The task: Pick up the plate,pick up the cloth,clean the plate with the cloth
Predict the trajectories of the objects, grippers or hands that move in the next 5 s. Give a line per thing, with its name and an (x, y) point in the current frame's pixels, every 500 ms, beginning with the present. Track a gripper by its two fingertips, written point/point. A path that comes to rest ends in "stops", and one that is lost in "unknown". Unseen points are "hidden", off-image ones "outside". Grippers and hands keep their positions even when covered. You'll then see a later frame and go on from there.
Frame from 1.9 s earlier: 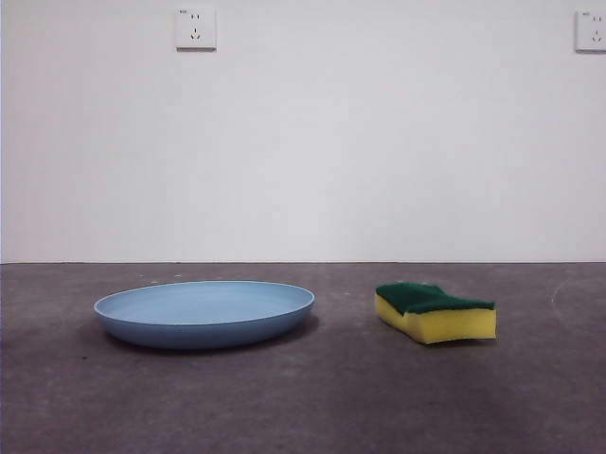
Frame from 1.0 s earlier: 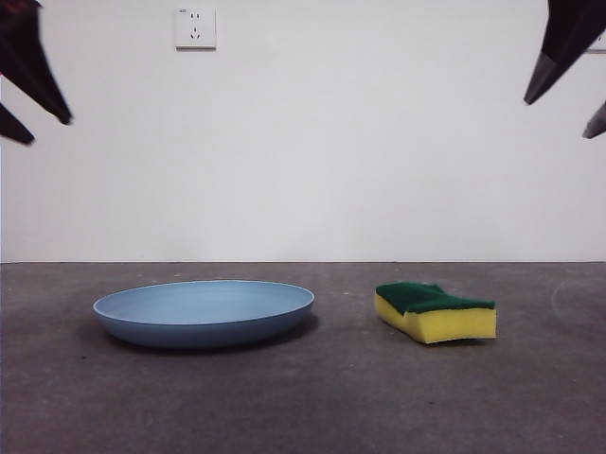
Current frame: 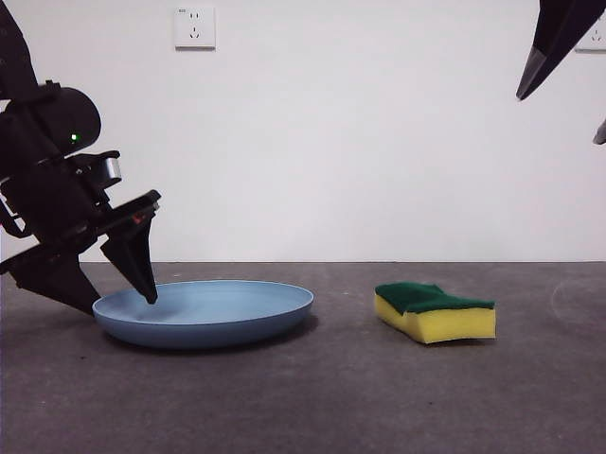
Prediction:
blue plate: (204, 314) (209, 311) (209, 145) (214, 87) (207, 141) (275, 160) (314, 175) (318, 168) (331, 157) (293, 204) (230, 295)
yellow and green sponge: (436, 313) (436, 313) (436, 313) (436, 313) (440, 226) (379, 152) (386, 173) (360, 150) (325, 135) (447, 138) hidden
left gripper: (100, 316)/(152, 302) (129, 309)/(140, 305) (134, 134)/(142, 131) (136, 78)/(144, 74) (134, 117)/(141, 114) (194, 140)/(202, 138) (229, 149)/(237, 147) (230, 150)/(238, 148) (235, 139)/(242, 135) (210, 179)/(218, 177) (164, 269)/(172, 267)
right gripper: (519, 98)/(596, 142) (519, 98)/(596, 143) (455, 176)/(520, 192) (410, 296)/(463, 294) (431, 219)/(458, 218) (377, 143)/(392, 145) (374, 166)/(390, 168) (357, 143)/(371, 146) (324, 126)/(341, 131) (437, 139)/(452, 139) outside

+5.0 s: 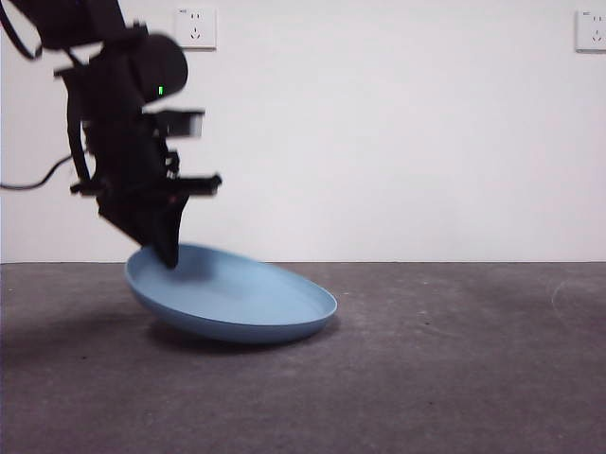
blue plate: (230, 294) (222, 315) stops
yellow and green sponge: hidden hidden (412, 141) (427, 247) (435, 310) stops
left gripper: (165, 268)/(172, 266) (139, 291)/(170, 297) (113, 172)/(174, 173) (69, 85)/(132, 74) (52, 30)/(101, 17) (64, 25)/(92, 19) (67, 52)/(71, 47) (43, 84)/(49, 76) outside outside outside
right gripper: outside outside (404, 136)/(422, 137) (393, 240)/(447, 238) (397, 243)/(453, 243) (423, 102)/(442, 105) (451, 52)/(456, 56) (481, 83)/(488, 90) stops

